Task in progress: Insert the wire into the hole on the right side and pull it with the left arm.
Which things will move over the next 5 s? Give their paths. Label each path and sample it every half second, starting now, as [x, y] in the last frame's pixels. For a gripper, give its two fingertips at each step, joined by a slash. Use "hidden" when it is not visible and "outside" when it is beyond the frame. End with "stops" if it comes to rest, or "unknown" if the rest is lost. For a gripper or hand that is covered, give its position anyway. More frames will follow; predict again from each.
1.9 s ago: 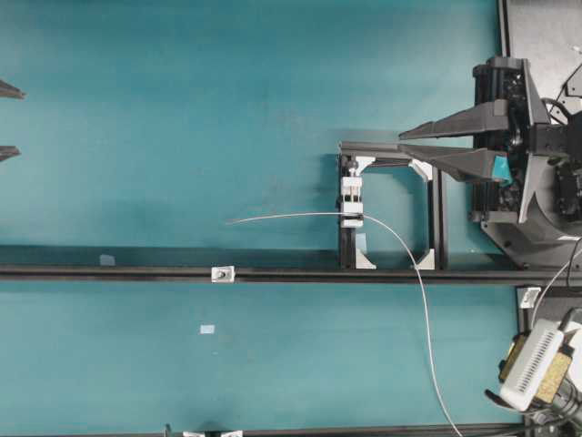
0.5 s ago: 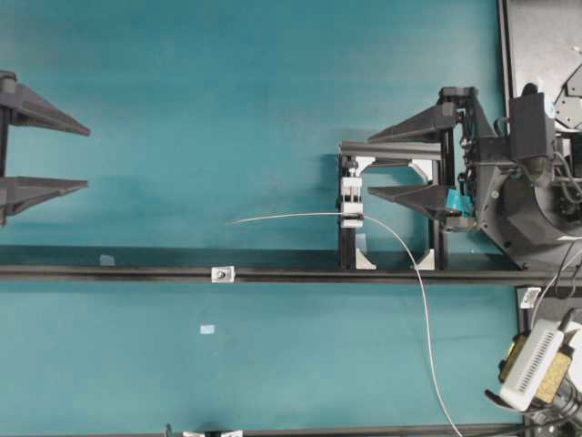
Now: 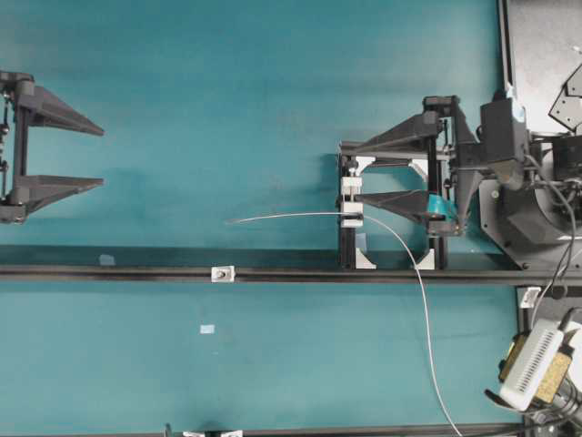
thin white wire: [406, 247] [406, 247] [406, 247] [406, 247] [406, 247] [406, 247] [406, 247] [404, 247] [397, 245] [394, 247] [399, 259]
robot's left gripper: [102, 140]/[101, 182] [107, 133]/[107, 175] [105, 130]/[106, 171] [101, 132]/[103, 172] [97, 132]/[99, 171] [97, 131]/[99, 171] [97, 131]/[99, 171] [97, 132]/[99, 171] [97, 131]/[99, 171] [97, 136]/[100, 174] [142, 161]/[144, 197]
robot's right gripper: [365, 198]/[364, 148] [340, 203]/[341, 154] [303, 209]/[307, 162] [288, 214]/[293, 169] [275, 219]/[280, 175] [267, 219]/[272, 174] [258, 217]/[263, 178] [260, 198]/[260, 196] [260, 198]/[260, 197] [275, 192]/[275, 191] [287, 215]/[287, 214]

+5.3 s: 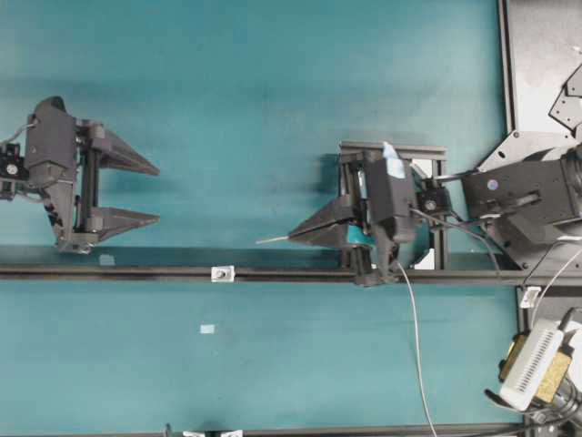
thin white wire: [404, 272] [410, 283] [399, 296] [385, 308] [380, 308] [380, 310] [379, 311] [378, 311] [371, 312] [377, 308] [377, 308]
robot's left gripper: [155, 179]/[156, 215] [170, 207]/[167, 244] [186, 219]/[183, 255] [194, 231]/[191, 266] [195, 241]/[191, 277] [195, 252]/[189, 288] stops
robot's right gripper: [297, 236]/[297, 236] [313, 258]/[313, 257] [301, 278]/[301, 277] [284, 279]/[284, 278] [280, 274]/[280, 273] [278, 276]/[279, 275] [276, 281]/[276, 280] [274, 281]/[274, 280] [268, 284]/[268, 283] [277, 273]/[277, 272] [276, 274]/[276, 273]

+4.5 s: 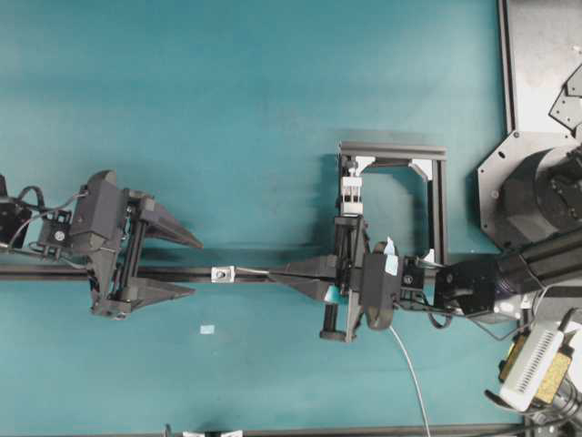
thin white wire: [377, 308] [377, 308] [371, 310] [360, 312] [348, 314] [335, 314] [331, 313] [331, 313] [331, 313] [330, 315] [320, 319]
robot's left gripper: [197, 253]/[192, 289] [198, 254]/[192, 290] [198, 254]/[192, 290] [198, 254]/[192, 290] [198, 255]/[192, 290] [200, 255]/[194, 291] [204, 257]/[198, 292] [215, 269]/[212, 290] [212, 275]/[212, 277] [212, 276]/[212, 277] [206, 282]/[206, 282]
robot's right gripper: [277, 272]/[277, 271] [276, 275]/[276, 274] [275, 278]/[276, 277] [270, 281]/[270, 280] [259, 269]/[259, 268] [244, 271]/[244, 270] [241, 272]/[241, 271] [241, 272]/[241, 271] [241, 272]/[241, 271] [243, 275]/[243, 272] [244, 296]/[252, 242]

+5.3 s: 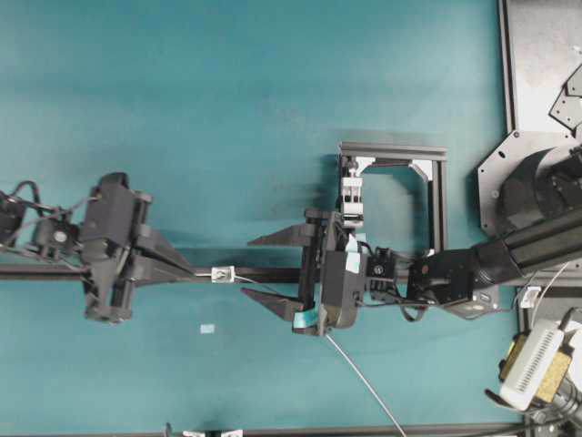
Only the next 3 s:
thin white wire: [310, 321] [293, 312] [280, 305] stops
robot's left gripper: [191, 277]/[191, 277] [150, 264]/[150, 264] [118, 255]/[118, 255] [93, 247]/[93, 247] [95, 240]/[92, 256] [103, 206]/[95, 257] [109, 179]/[105, 229]
robot's right gripper: [246, 294]/[255, 240] [247, 293]/[256, 239] [248, 293]/[256, 239] [248, 293]/[256, 239] [247, 293]/[256, 239] [248, 293]/[256, 239] [258, 276]/[267, 220]

